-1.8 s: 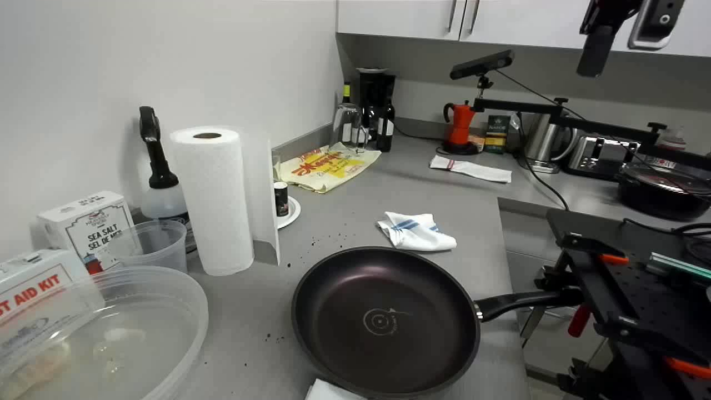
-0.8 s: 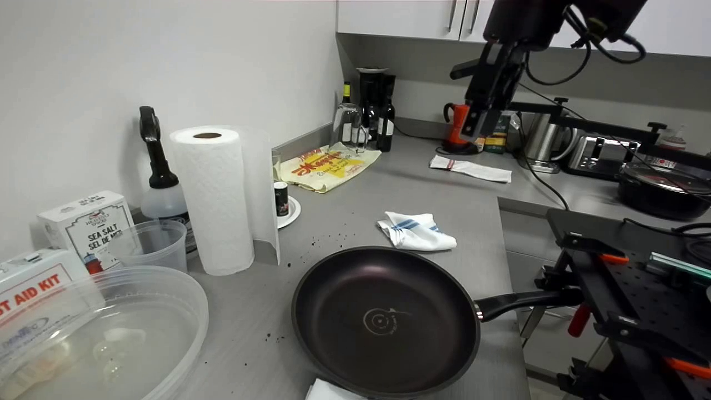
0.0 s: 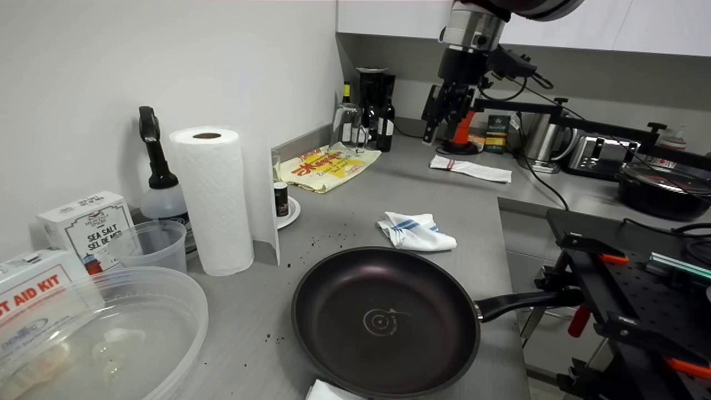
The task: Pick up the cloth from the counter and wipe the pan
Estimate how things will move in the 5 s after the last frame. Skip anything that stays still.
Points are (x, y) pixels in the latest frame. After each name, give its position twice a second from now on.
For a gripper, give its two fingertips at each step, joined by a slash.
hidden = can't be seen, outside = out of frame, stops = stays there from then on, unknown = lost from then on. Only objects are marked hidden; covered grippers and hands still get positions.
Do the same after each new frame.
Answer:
white cloth with blue stripes: (417, 233) (417, 233) (417, 233) (417, 233) (417, 233) (417, 233) (417, 233) (417, 234) (417, 235) (419, 226) (421, 219)
gripper: (446, 139)/(427, 145) (448, 155)/(431, 162) (436, 181)/(420, 191) (436, 202)/(420, 217) (427, 220)/(408, 235) (423, 220)/(403, 235) (425, 221)/(405, 234) (420, 228)/(412, 233) (418, 232)/(417, 232) (422, 226)/(421, 227) (423, 184)/(422, 184)

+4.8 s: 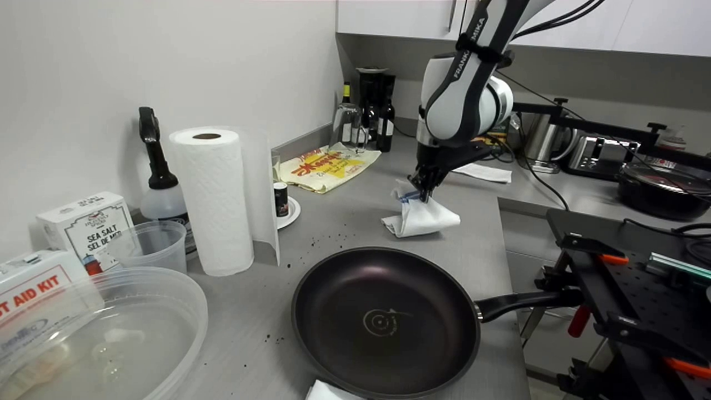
white cloth with blue stripes: (421, 213) (421, 227) (422, 241) (424, 257) (449, 290) (457, 319) (447, 342) (437, 365) (426, 366) (414, 361) (405, 353)
gripper: (425, 201)/(424, 201) (416, 170)/(416, 170) (406, 165)/(405, 166) (420, 209)/(419, 210) (452, 254)/(451, 255) (463, 294)/(462, 295) (447, 355)/(446, 357) (425, 378)/(424, 380) (399, 370)/(398, 372) (398, 376)/(397, 377) (399, 369)/(398, 370)

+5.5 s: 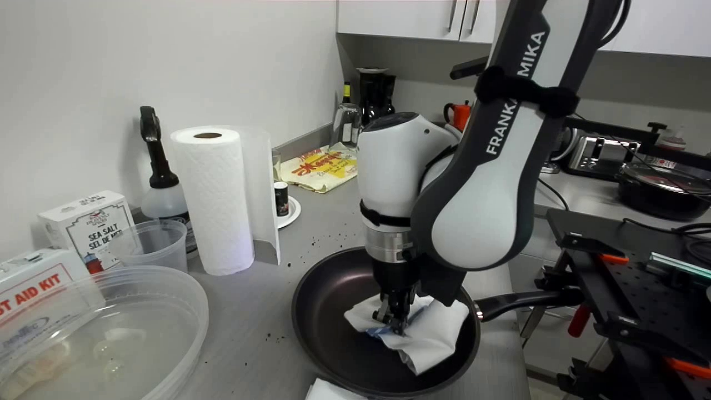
white cloth with blue stripes: (411, 330) (418, 282) (413, 268) (402, 251) (399, 204) (415, 160) (422, 160) (409, 186) (403, 188) (397, 189) (395, 194)
black frying pan: (393, 320) (394, 316) (394, 303) stops
gripper: (400, 331)/(399, 333) (409, 282)/(409, 284) (406, 269)/(405, 270) (387, 248)/(386, 249) (387, 168)/(386, 169) (418, 123)/(417, 123) (426, 123)/(425, 123) (411, 148)/(410, 149) (392, 146)/(392, 146) (389, 138)/(388, 138) (400, 176)/(399, 177)

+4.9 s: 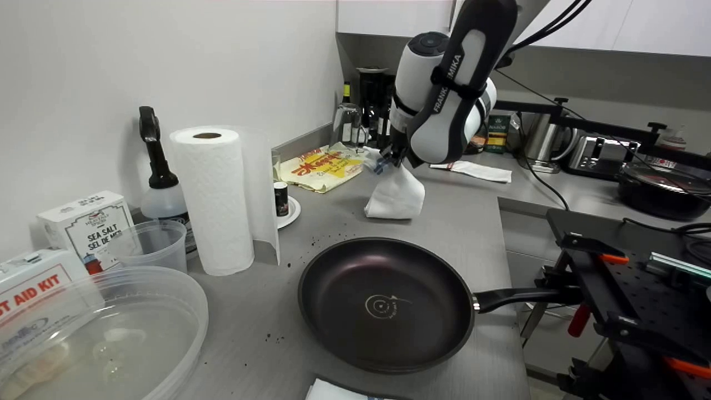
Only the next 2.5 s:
white cloth with blue stripes: (393, 189) (398, 209) (402, 226) stops
gripper: (396, 163)/(395, 164) (409, 205)/(408, 206) (418, 217)/(409, 221) (430, 208)/(406, 219) (462, 157)/(437, 161) (517, 135)/(516, 142)

